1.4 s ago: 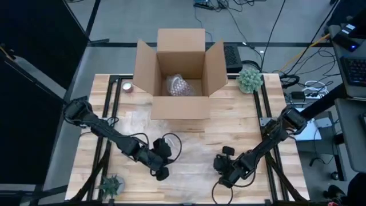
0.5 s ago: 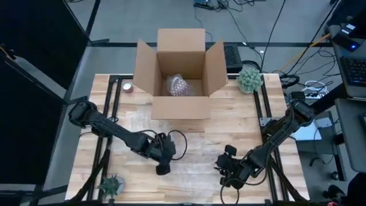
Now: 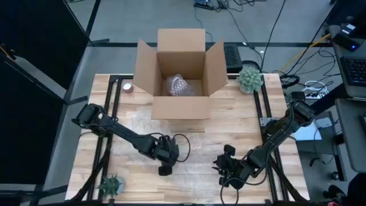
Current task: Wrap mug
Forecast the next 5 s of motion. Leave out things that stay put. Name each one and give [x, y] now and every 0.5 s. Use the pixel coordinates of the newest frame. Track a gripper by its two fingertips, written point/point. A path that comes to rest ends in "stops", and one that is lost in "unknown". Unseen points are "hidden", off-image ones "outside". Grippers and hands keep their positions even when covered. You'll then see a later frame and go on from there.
white mug: hidden hidden hidden [171, 149] [171, 149] [172, 149] [172, 149] [173, 150] [178, 153] [183, 155] [186, 157]
clear bubble wrap sheet: [166, 149] [166, 149] [166, 149] [166, 149] [167, 149] [168, 150] [168, 151] [169, 151] [175, 154] [181, 157] [185, 159]
left gripper: [170, 153]/[170, 155] [166, 150]/[166, 154] [162, 147]/[161, 154] [158, 144]/[157, 153] [153, 152]/[151, 157] [150, 156]/[149, 158] [149, 157]/[149, 159] [152, 159]/[151, 161] [155, 163]/[155, 165] [159, 168]/[158, 170] [162, 170]/[161, 172]
right gripper: [212, 162]/[212, 167] [212, 162]/[211, 167] [212, 162]/[211, 167] [212, 163]/[211, 168] [209, 167]/[208, 174] [210, 168]/[208, 175] [211, 173]/[210, 177] [213, 176]/[212, 178] [220, 177]/[220, 178] [228, 177]/[228, 179] [234, 178]/[234, 180]

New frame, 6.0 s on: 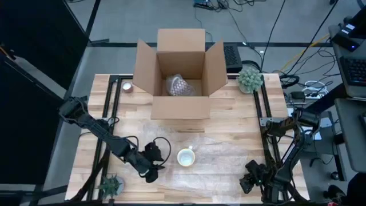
white mug: [186, 157] [186, 157] [186, 157] [186, 157] [189, 157] [193, 157] stops
clear bubble wrap sheet: [186, 160] [185, 160] [179, 159] [172, 159] [168, 158] stops
left gripper: [165, 167]/[165, 168] [169, 164]/[168, 165] [171, 162]/[170, 163] [174, 160]/[173, 161] [181, 155]/[181, 162] [186, 156]/[187, 164] [181, 156]/[182, 164] [184, 152]/[185, 160] [186, 149]/[188, 156] stops
right gripper: [240, 180]/[240, 181] [231, 174]/[231, 176] [220, 169]/[220, 171] [205, 163]/[205, 165] [193, 157]/[193, 159] [188, 154]/[188, 156] [188, 156]/[188, 158] [188, 155]/[188, 158] [189, 155]/[189, 159] [192, 157]/[192, 164] [194, 161]/[195, 170]

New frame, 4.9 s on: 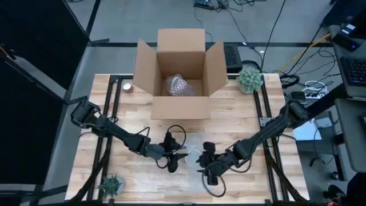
right gripper: [196, 161]/[197, 171] [189, 160]/[190, 167] [189, 160]/[190, 167] [189, 161]/[190, 168] [191, 161]/[191, 168] [198, 157]/[198, 164] [205, 151]/[206, 158] [216, 146]/[216, 154] [201, 145]/[201, 153] [195, 148]/[196, 155] [193, 152]/[193, 158]

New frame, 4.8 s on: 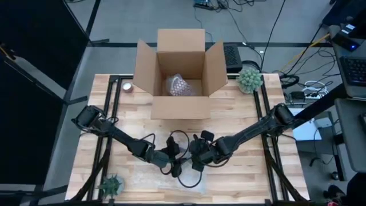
clear bubble wrap sheet: [171, 161] [171, 161] [171, 162] [172, 163] [174, 164] [177, 165] [177, 165] [177, 165] [177, 165] [177, 167] [179, 169]
left gripper: [188, 150]/[190, 158] [184, 156]/[186, 164] [182, 159]/[184, 167] [180, 162]/[181, 170] [183, 161]/[182, 167] [182, 162]/[182, 168] [183, 153]/[184, 161] [190, 153]/[190, 161] [191, 154]/[192, 162] [188, 154]/[188, 163] [188, 156]/[189, 164]
right gripper: [193, 151]/[193, 157] [192, 152]/[193, 158] [192, 153]/[193, 159] [192, 153]/[193, 159] [192, 153]/[193, 159] [193, 153]/[193, 159] [193, 153]/[193, 160] [193, 153]/[193, 160] [199, 151]/[199, 158] [201, 159]/[201, 166] [206, 164]/[207, 169]

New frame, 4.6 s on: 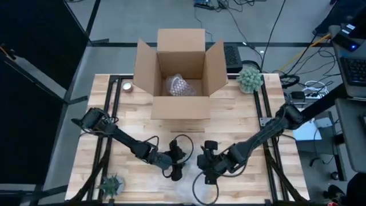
left gripper: [188, 154]/[187, 164] [189, 156]/[189, 165] [193, 157]/[194, 166] [195, 157]/[196, 167] [196, 157]/[197, 167] [196, 157]/[197, 167] [196, 157]/[197, 167] [185, 156]/[186, 164] [197, 153]/[197, 161] stops
right gripper: [201, 161]/[201, 168] [207, 165]/[208, 170] [208, 165]/[209, 169] [208, 161]/[209, 166] [213, 159]/[212, 167] [203, 158]/[203, 166] [196, 158]/[196, 165] [196, 159]/[196, 166] [196, 159]/[196, 166] [200, 156]/[201, 163] [199, 157]/[200, 164]

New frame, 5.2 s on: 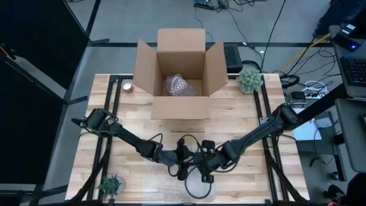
right gripper: [197, 158]/[198, 165] [198, 158]/[198, 165] [200, 161]/[201, 167] [198, 166]/[199, 172] [198, 160]/[198, 166] [196, 160]/[197, 166] [198, 161]/[199, 167] [199, 161]/[200, 167] [196, 156]/[196, 163] [203, 151]/[203, 158] [212, 144]/[214, 151]

